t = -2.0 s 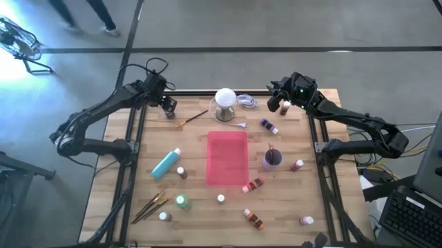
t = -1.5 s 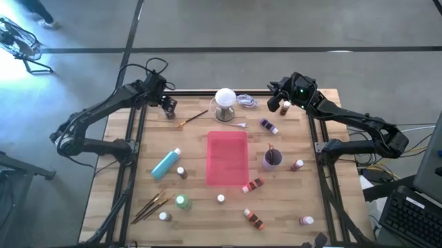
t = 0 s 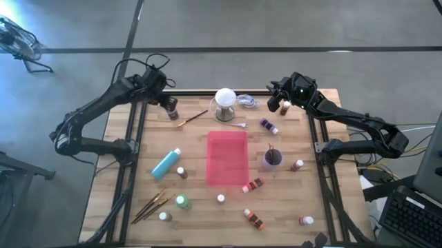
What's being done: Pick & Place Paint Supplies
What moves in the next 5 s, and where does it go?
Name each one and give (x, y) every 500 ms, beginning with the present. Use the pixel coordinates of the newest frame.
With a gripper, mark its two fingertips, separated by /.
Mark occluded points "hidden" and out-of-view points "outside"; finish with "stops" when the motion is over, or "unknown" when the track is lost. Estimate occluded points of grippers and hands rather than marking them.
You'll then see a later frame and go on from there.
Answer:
dark paint bottle with white cap: (171, 112) (191, 116) (217, 138) (231, 139) (237, 136) stops
robot's left gripper: (164, 98)/(169, 100) (184, 105)/(188, 108) (210, 126)/(212, 130) (231, 128)/(232, 134) (234, 125)/(235, 131) (236, 125)/(237, 131) (237, 126)/(238, 131) (237, 127)/(238, 133) (238, 125)/(240, 134) (214, 117)/(217, 125) (183, 112)/(186, 121)

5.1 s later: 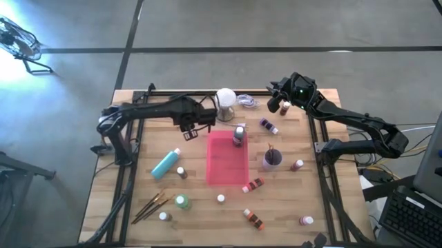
dark-handled paintbrush: hidden (193, 118) (193, 118) (193, 118) (193, 118) (193, 118) (192, 118) (191, 116) (190, 111) (198, 107) (216, 109)
robot's left gripper: (180, 112)/(183, 121) (175, 124)/(177, 132) (177, 123)/(181, 129) (176, 122)/(180, 129) (176, 122)/(179, 128) (175, 123)/(179, 129) (176, 124)/(177, 126) (173, 126)/(173, 126) (177, 123)/(177, 123) (187, 122)/(187, 122) (208, 123)/(208, 123)
robot's right gripper: (266, 87)/(270, 83) (267, 86)/(269, 84) (267, 87)/(269, 84) (266, 87)/(270, 83) (266, 87)/(270, 83) (267, 86)/(269, 84) (267, 86)/(268, 84) (267, 86)/(269, 84) (266, 87)/(269, 84) (250, 105)/(250, 102) (244, 117)/(244, 114)

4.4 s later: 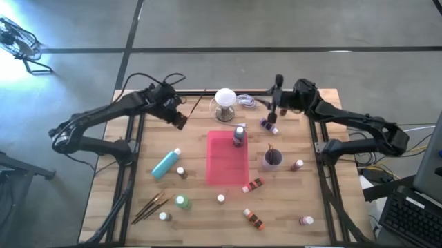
dark-handled paintbrush: (195, 107) (213, 109) (230, 110) (243, 112) (246, 112) (249, 112) (253, 110) (262, 123) (275, 140) (278, 149) (279, 152)
robot's left gripper: (185, 122)/(185, 122) (204, 122)/(204, 122) (221, 128)/(221, 128) (236, 130)/(236, 130) (237, 130)/(237, 130) (237, 129)/(237, 129) (234, 124)/(234, 127) (215, 106)/(217, 112) (208, 110)/(209, 116) (208, 116)/(209, 123) (208, 115)/(209, 122)
robot's right gripper: (253, 99)/(253, 95) (244, 115)/(245, 112) (242, 125)/(242, 122) (236, 125)/(235, 123) (236, 124)/(236, 124) (236, 125)/(236, 125) (240, 117)/(240, 117) (252, 130)/(252, 129) (272, 135)/(272, 135) (276, 145)/(276, 145) (277, 148)/(277, 148)

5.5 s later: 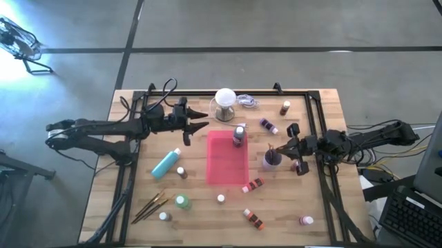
robot's left gripper: (208, 116)/(209, 123) (208, 115)/(209, 122) (208, 115)/(209, 122) (208, 115)/(209, 122) (208, 115)/(209, 122) (208, 117)/(209, 123) (202, 126)/(204, 132) (170, 129)/(175, 133) (159, 144)/(165, 148) (159, 160)/(165, 165) (160, 163)/(165, 168)
robot's right gripper: (276, 150)/(276, 150) (273, 148)/(273, 148) (270, 150)/(270, 150) (267, 152)/(267, 152) (267, 153)/(267, 150) (266, 146)/(266, 138) (270, 117)/(274, 108) (271, 99)/(277, 92) (263, 97)/(269, 89) (260, 99)/(267, 90) (260, 101)/(267, 92)

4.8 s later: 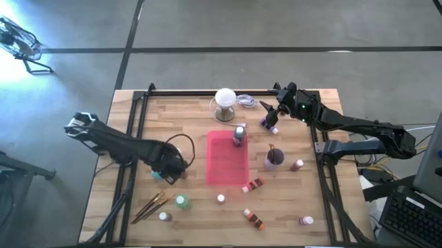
light blue paint bottle: (166, 164) (166, 164) (166, 164) (166, 164) (165, 165) (165, 160) (184, 144) (202, 127) (222, 125) stops
robot's left gripper: (159, 165)/(164, 170) (157, 163)/(162, 168) (151, 162)/(158, 171) (156, 166)/(163, 175) (152, 167)/(159, 175) (152, 165)/(157, 171) (164, 140)/(170, 146) (204, 125)/(207, 133) (222, 126)/(224, 134) stops
robot's right gripper: (260, 101)/(267, 92) (260, 101)/(266, 92) (260, 101)/(266, 92) (260, 102)/(266, 93) (260, 101)/(266, 93) (260, 102)/(266, 93) (256, 106)/(260, 97) (254, 119)/(254, 109) (247, 123)/(246, 112) (233, 126)/(232, 116) (230, 127)/(229, 117)

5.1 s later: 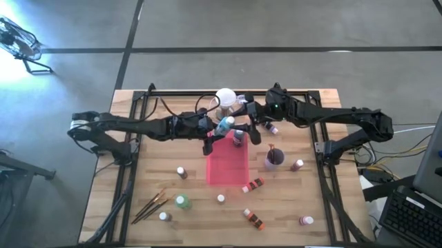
light blue paint bottle: (224, 127) (224, 127) (224, 127) (224, 127) (224, 128) (224, 130) (224, 131) (225, 132) (226, 134) stops
robot's left gripper: (223, 128)/(224, 136) (223, 127)/(224, 136) (223, 128)/(224, 136) (222, 128)/(224, 136) (219, 124)/(222, 135) (212, 118)/(218, 132) (207, 116)/(213, 130) (207, 117)/(212, 131) (206, 117)/(212, 131) stops
robot's right gripper: (230, 127)/(229, 117) (229, 125)/(228, 117) (226, 126)/(225, 118) (227, 125)/(226, 119) (228, 124)/(228, 118) (228, 124)/(228, 119) (225, 127)/(225, 122) (222, 133)/(222, 128) (223, 135)/(223, 129) (223, 135)/(223, 127) (230, 128)/(230, 118)

